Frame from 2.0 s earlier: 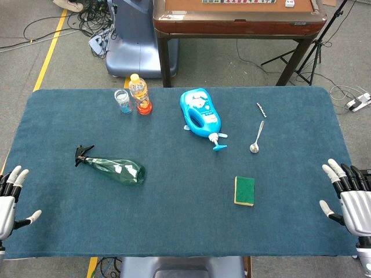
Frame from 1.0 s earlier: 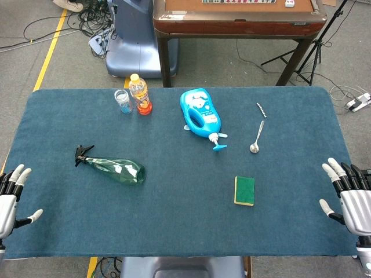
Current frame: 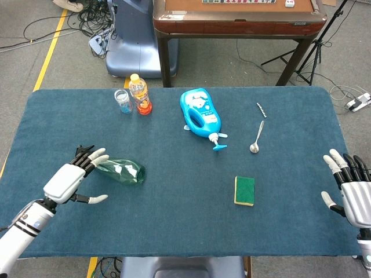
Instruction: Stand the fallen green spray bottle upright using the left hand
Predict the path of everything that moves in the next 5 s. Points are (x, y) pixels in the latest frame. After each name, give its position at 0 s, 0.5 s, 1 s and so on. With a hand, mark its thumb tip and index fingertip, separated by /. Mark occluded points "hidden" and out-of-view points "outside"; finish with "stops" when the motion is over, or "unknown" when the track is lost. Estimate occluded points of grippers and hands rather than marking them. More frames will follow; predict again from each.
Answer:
green spray bottle: (114, 168) (114, 168) (113, 168) (110, 171) (103, 176) (93, 179) (90, 181) (90, 181) (94, 182) (104, 184) (108, 186)
left robot hand: (107, 196)/(108, 157) (129, 198)/(134, 164) (136, 191)/(138, 163) (130, 196)/(131, 169) (121, 209)/(122, 183) (110, 214)/(109, 187) (97, 181)/(89, 160) (89, 162)/(74, 153) (98, 166)/(81, 159) (120, 170)/(106, 161) (126, 182)/(114, 163)
right robot hand: (323, 193)/(325, 156) (327, 192)/(330, 156) (328, 194)/(332, 157) (328, 195)/(331, 158) (327, 195)/(330, 158) (324, 195)/(327, 158) (325, 195)/(328, 158) (326, 195)/(329, 158) (328, 195)/(331, 159) (330, 196)/(334, 160) (331, 196)/(335, 160)

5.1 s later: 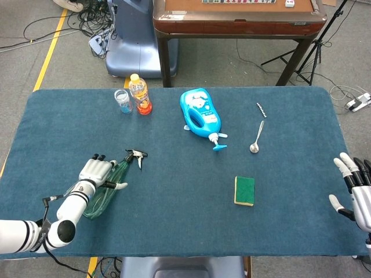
green spray bottle: (109, 186) (109, 187) (104, 183) (97, 175) (94, 176) (93, 175) (93, 176) (92, 176) (95, 175) (105, 166) (128, 152)
left robot hand: (126, 185)/(115, 163) (121, 201)/(126, 165) (103, 197)/(109, 169) (85, 181)/(91, 154) (92, 189)/(103, 154) (105, 185)/(109, 153) (116, 179)/(109, 156) (111, 181)/(107, 159) (107, 181)/(109, 159) (114, 174)/(115, 151) (135, 159)/(130, 137)

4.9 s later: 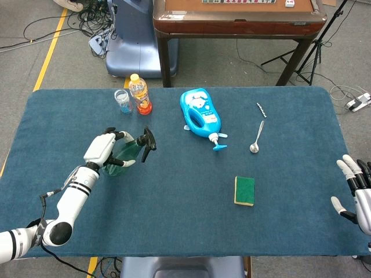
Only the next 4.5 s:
green spray bottle: (127, 153) (132, 145) (131, 142) (124, 141) (121, 140) (122, 139) (120, 138) stops
left robot hand: (134, 162)/(130, 140) (137, 150)/(126, 127) (134, 149)/(126, 127) (130, 148)/(123, 125) (129, 147)/(121, 121) (130, 146)/(119, 118) (120, 148)/(108, 119) (105, 153)/(93, 124) (76, 176)/(68, 140) (57, 193)/(46, 156)
right robot hand: (333, 198)/(339, 162) (334, 197)/(339, 161) (335, 197)/(341, 161) (334, 198)/(339, 161) (334, 198)/(339, 162) (334, 198)/(340, 161) (335, 198)/(340, 161) (335, 197)/(341, 161) (332, 196)/(336, 160) (324, 198)/(328, 162)

